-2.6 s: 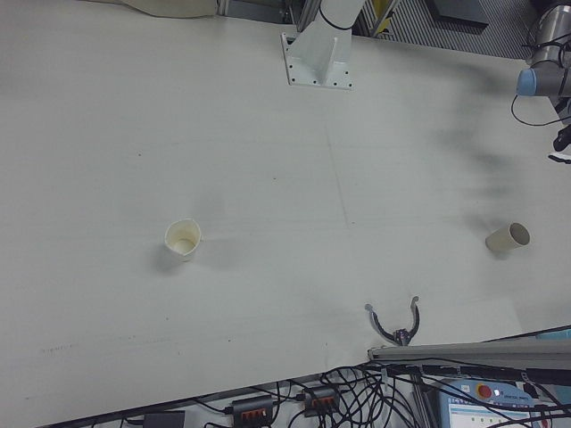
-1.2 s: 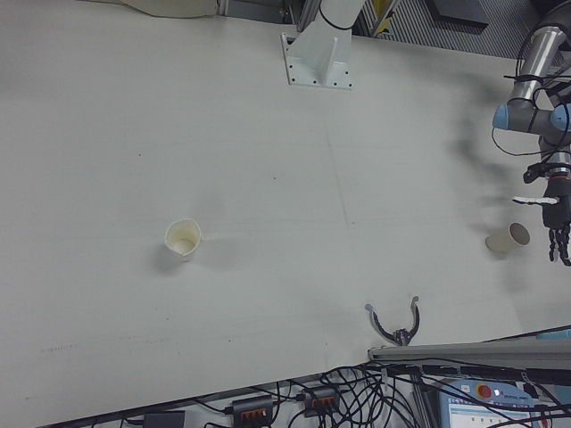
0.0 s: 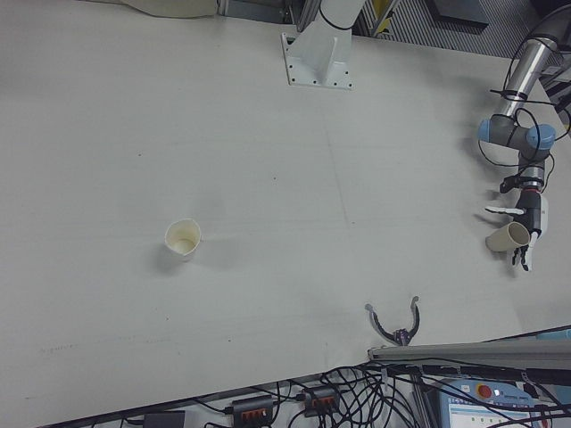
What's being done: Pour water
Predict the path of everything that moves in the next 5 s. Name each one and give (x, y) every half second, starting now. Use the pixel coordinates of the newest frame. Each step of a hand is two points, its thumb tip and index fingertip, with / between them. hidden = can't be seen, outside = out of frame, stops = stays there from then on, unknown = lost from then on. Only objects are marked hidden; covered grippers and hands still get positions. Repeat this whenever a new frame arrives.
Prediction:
tan paper cup: (508, 238) (507, 238) (506, 236) (508, 230) (522, 220) (535, 209) (546, 200) (541, 198) (537, 196) (535, 198) (534, 200)
left robot hand: outside outside outside outside outside outside (53, 50)/(0, 124) (66, 129)/(2, 209) (83, 199)/(11, 282) (126, 205)/(73, 282) (169, 212)/(136, 282)
right robot hand: (485, 209)/(526, 270) (482, 212)/(522, 273) (481, 216)/(512, 265) (483, 219)/(498, 243) (498, 211)/(512, 231) (514, 203)/(525, 219) (526, 196)/(536, 209) (520, 193)/(530, 206) (516, 190)/(524, 204) (514, 192)/(523, 206) (513, 195)/(521, 209)

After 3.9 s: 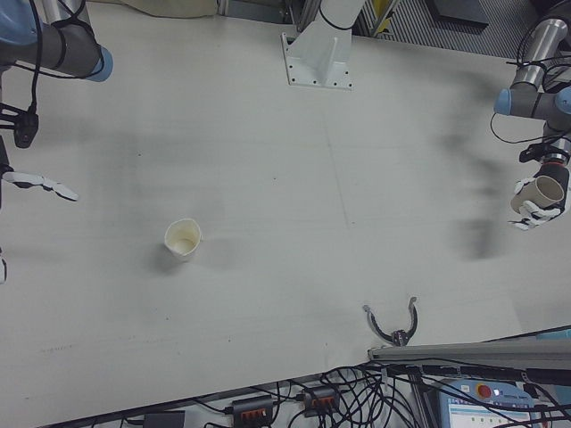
left robot hand: (78, 198)/(3, 282) (121, 204)/(65, 282) (164, 211)/(128, 282) (177, 213)/(144, 282) (165, 211)/(120, 283) (161, 212)/(110, 284) (172, 213)/(127, 282) (186, 215)/(147, 280) (193, 220)/(158, 282) (201, 221)/(172, 281) (207, 221)/(183, 279)

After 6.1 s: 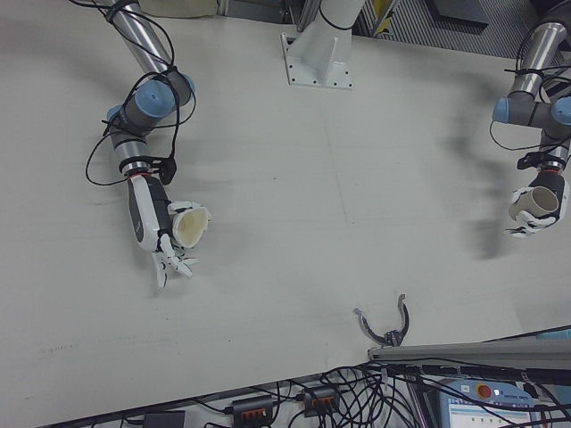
white paper cup: (190, 227) (227, 196) (265, 165) (300, 136) (313, 133) (325, 129) (332, 127) (296, 132) (229, 150) (155, 170) (138, 179)
tan paper cup: (533, 204) (478, 192) (423, 180) (372, 168) (367, 160) (363, 153) (350, 140) (384, 151) (441, 178) (503, 207) (540, 214)
left robot hand: (210, 217)/(191, 275) (241, 184)/(241, 244) (273, 151)/(291, 213) (303, 120)/(338, 185) (315, 116)/(351, 183) (328, 111)/(364, 182) (335, 108)/(368, 178) (291, 113)/(314, 189) (231, 133)/(234, 212) (167, 156)/(148, 237) (152, 165)/(127, 248)
right robot hand: (513, 200)/(520, 212) (458, 187)/(462, 199) (404, 174)/(405, 185) (353, 162)/(351, 173) (350, 155)/(347, 167) (347, 148)/(342, 161) (334, 136)/(331, 149) (365, 145)/(363, 155) (420, 172)/(422, 184) (480, 203)/(486, 217) (517, 211)/(526, 225)

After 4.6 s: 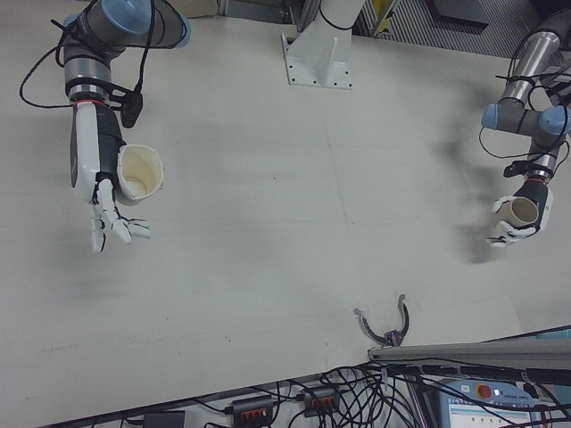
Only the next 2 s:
white paper cup: (139, 175) (137, 181) (137, 185) (144, 184) (151, 183)
tan paper cup: (517, 214) (546, 215) (569, 214) (569, 211) (569, 208)
left robot hand: (153, 160)/(129, 243) (151, 166)/(126, 249) (151, 171)/(125, 255) (157, 169)/(134, 253) (162, 167)/(143, 251)
right robot hand: (493, 210)/(500, 224) (524, 212)/(533, 225) (548, 213)/(560, 228) (550, 210)/(565, 234) (551, 207)/(569, 240)

